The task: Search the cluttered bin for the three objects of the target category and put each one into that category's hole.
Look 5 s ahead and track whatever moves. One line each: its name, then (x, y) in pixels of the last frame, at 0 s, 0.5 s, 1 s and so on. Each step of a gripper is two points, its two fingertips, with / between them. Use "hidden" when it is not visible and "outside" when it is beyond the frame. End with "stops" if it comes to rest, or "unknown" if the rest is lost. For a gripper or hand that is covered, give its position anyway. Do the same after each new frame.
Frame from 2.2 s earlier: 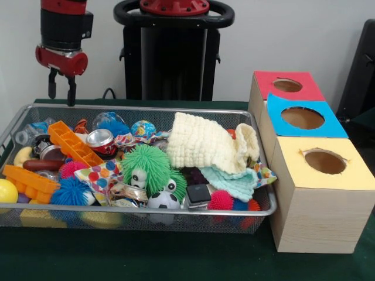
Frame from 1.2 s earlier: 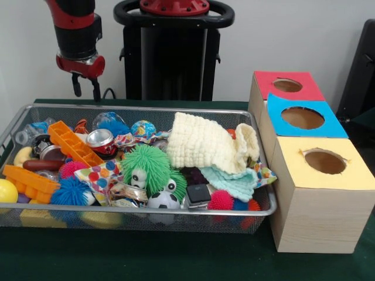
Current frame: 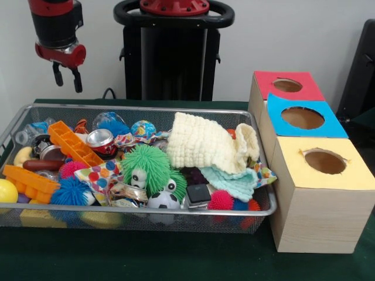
gripper: (77, 88)/(62, 84) (68, 102)/(53, 98) (67, 102)/(53, 98) (68, 102)/(53, 98) (67, 102)/(53, 97) (61, 103)/(46, 99) (46, 107)/(30, 102) (39, 112)/(23, 107) (42, 115)/(26, 110) (43, 118)/(28, 114) (48, 124)/(34, 119)

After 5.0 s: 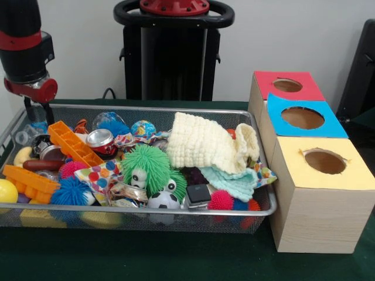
gripper: (48, 124)/(34, 119) (50, 133)/(36, 128) (50, 134)/(36, 129) (50, 134)/(36, 129) (43, 133)/(42, 132) (43, 133)/(42, 132) (40, 133)/(40, 133) (46, 135)/(32, 130) (43, 133)/(28, 129) (41, 132)/(26, 127) (40, 132)/(25, 127)

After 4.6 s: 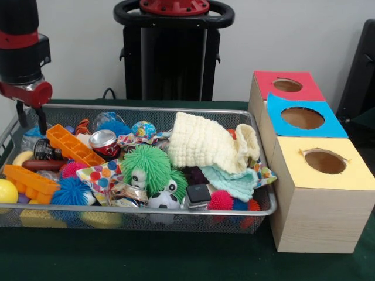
crushed clear plastic bottle with blue label: (33, 137) (33, 137) (34, 137) (34, 138) (34, 139) (34, 139) (34, 139) (30, 133) (19, 110) (11, 87) (15, 78)
gripper: (40, 132)/(25, 127) (40, 132)/(25, 127) (45, 135)/(30, 130) (48, 142)/(34, 137) (47, 143)/(33, 139) (45, 143)/(33, 139) (45, 144)/(33, 139) (41, 140)/(28, 136) (23, 110)/(9, 106) (15, 85)/outside (26, 79)/(8, 74)

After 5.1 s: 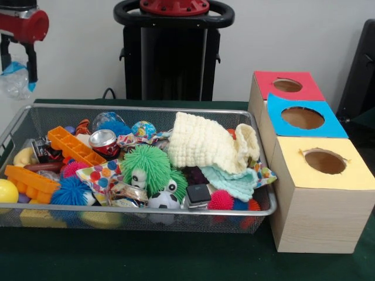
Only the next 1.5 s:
crushed clear plastic bottle with blue label: (17, 78) (60, 84) (99, 89) (132, 92)
gripper: (26, 79)/(8, 74) (64, 85)/(44, 81) (103, 89)/(83, 86) (137, 94)/(117, 92)

